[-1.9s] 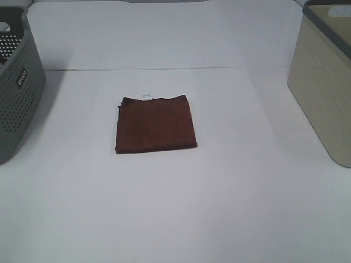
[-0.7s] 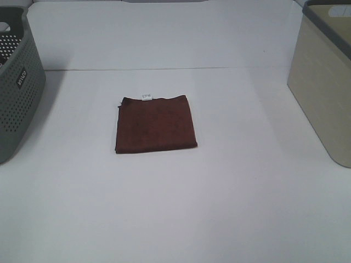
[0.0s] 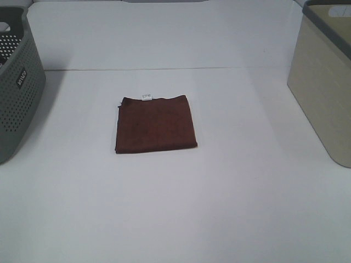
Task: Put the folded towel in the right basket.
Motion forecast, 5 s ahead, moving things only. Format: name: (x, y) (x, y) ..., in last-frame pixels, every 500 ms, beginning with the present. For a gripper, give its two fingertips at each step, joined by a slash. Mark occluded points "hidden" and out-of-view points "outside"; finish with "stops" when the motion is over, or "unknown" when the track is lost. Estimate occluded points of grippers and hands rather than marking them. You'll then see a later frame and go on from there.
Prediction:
black robot gripper: outside outside outside outside outside outside outside outside (197, 110)/(227, 118) (187, 106)/(213, 119) (183, 109)/(207, 122)

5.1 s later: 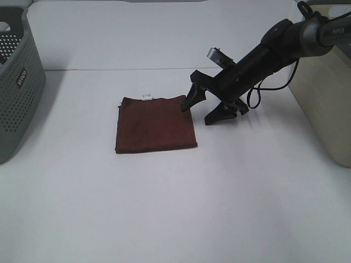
folded brown towel: (156, 124) (151, 126) (143, 129) (185, 110) (256, 63) (303, 31) (337, 27) (348, 35) hidden hidden hidden
black robot gripper: (183, 111)/(207, 123) (157, 114)/(180, 121) (165, 128)/(170, 127) (190, 90)/(194, 88) (246, 48)/(248, 45) outside outside outside outside outside outside

